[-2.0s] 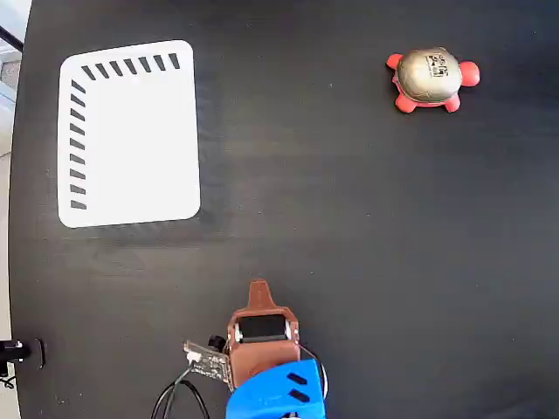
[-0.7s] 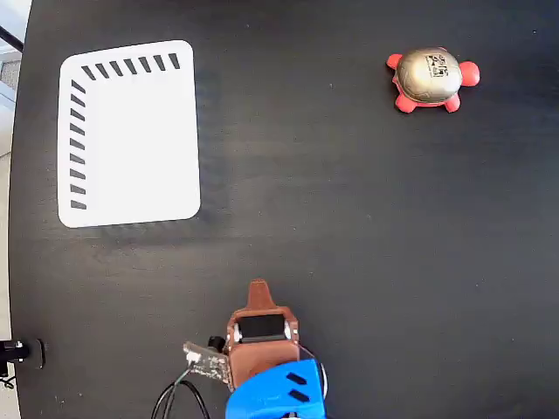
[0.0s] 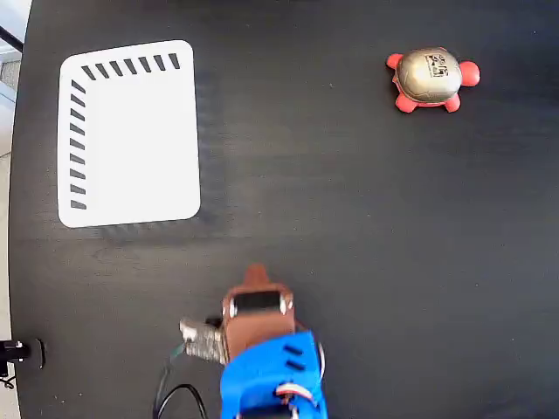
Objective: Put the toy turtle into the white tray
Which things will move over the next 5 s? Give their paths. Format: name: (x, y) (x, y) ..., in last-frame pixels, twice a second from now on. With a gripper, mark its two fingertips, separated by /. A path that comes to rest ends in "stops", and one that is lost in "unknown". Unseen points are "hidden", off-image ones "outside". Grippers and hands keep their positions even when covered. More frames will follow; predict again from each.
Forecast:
red toy turtle with gold shell: (431, 79) (431, 79) (431, 79) (431, 79) (431, 79) (431, 79) (431, 79) (431, 79) (432, 79) (434, 82) (343, 91)
brown gripper on blue arm: (256, 264)/(256, 270) (321, 172)/(321, 180) (387, 106)/(385, 126) (415, 71)/(409, 115) (443, 36)/(433, 104) (446, 30)/(436, 103) (439, 36)/(431, 105) (428, 42)/(425, 106) (429, 51)/(425, 106) (433, 55)/(427, 107) (338, 67)/(340, 118)

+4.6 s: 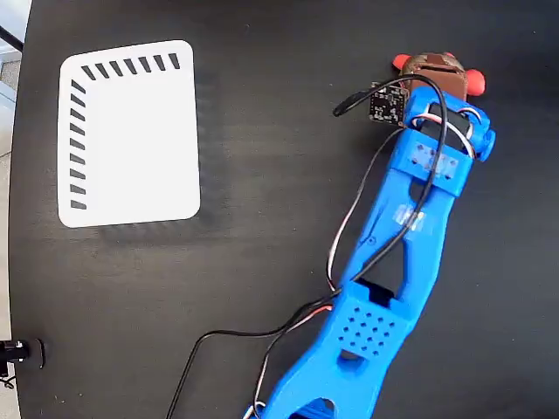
red toy turtle with gold shell: (435, 82) (320, 93) (206, 104) (129, 116) (129, 127) (131, 138) (134, 147) (137, 156) stops
brown gripper on blue arm: (434, 56)/(428, 107) (314, 70)/(319, 120) (194, 85)/(209, 134) (114, 98)/(137, 146) (115, 108)/(138, 155) (124, 112)/(145, 157) (142, 110)/(158, 148) (160, 107)/(170, 140) (203, 144)/(209, 167) (258, 200)/(259, 212) (261, 253)/(261, 259)

